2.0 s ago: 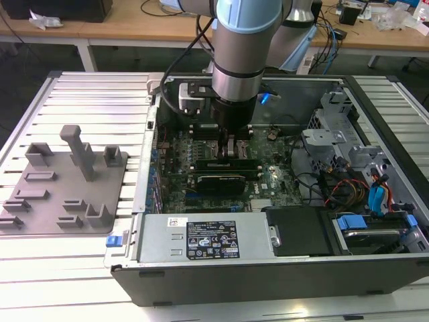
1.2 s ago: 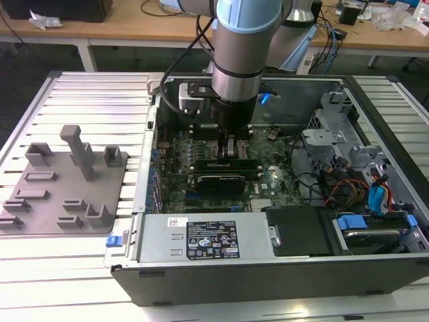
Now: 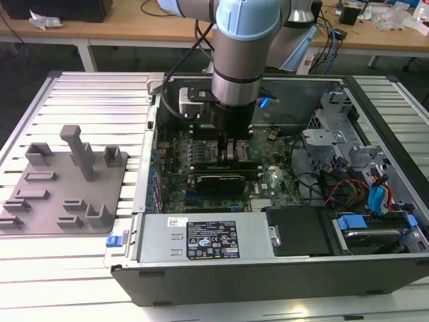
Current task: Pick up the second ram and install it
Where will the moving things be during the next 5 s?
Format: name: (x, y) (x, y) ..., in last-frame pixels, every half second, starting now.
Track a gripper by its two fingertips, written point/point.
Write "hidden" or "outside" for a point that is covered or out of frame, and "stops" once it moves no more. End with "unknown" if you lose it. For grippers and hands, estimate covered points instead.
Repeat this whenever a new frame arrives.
gripper: (219, 174)/(219, 174) (219, 175)/(219, 175) (219, 174)/(219, 177) (219, 166)/(220, 169) (228, 166)/(228, 168) (228, 167)/(228, 167) (228, 167)/(228, 167) (228, 167)/(228, 167) (228, 167)/(228, 167) (230, 166)/(230, 166) (236, 166)/(236, 166)

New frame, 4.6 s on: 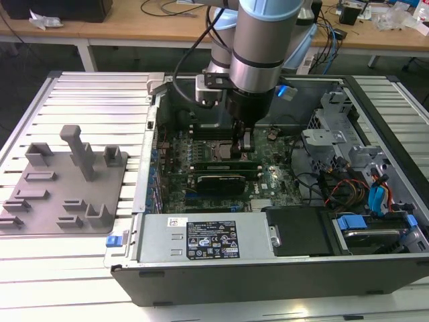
gripper: (232, 166)/(232, 166) (237, 166)/(237, 166) (247, 166)/(247, 166) (253, 166)/(253, 166) (253, 168)/(253, 168) (252, 169)/(252, 169) (252, 170)/(252, 170) (252, 171)/(252, 171) (252, 171)/(252, 171) (253, 165)/(253, 165) (246, 165)/(246, 165)

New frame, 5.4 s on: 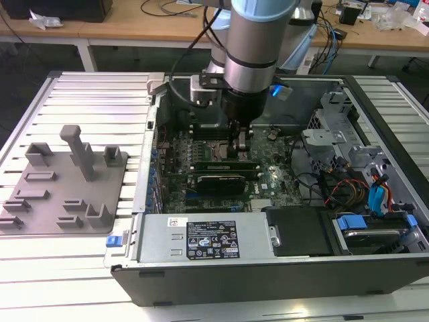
gripper: (232, 166)/(232, 166) (217, 166)/(217, 166) (212, 166)/(212, 166) (207, 167)/(207, 167) (207, 168)/(207, 168) (207, 170)/(207, 170) (206, 172)/(206, 172) (206, 173)/(206, 173) (206, 170)/(206, 170) (208, 167)/(208, 167) (222, 167)/(222, 167)

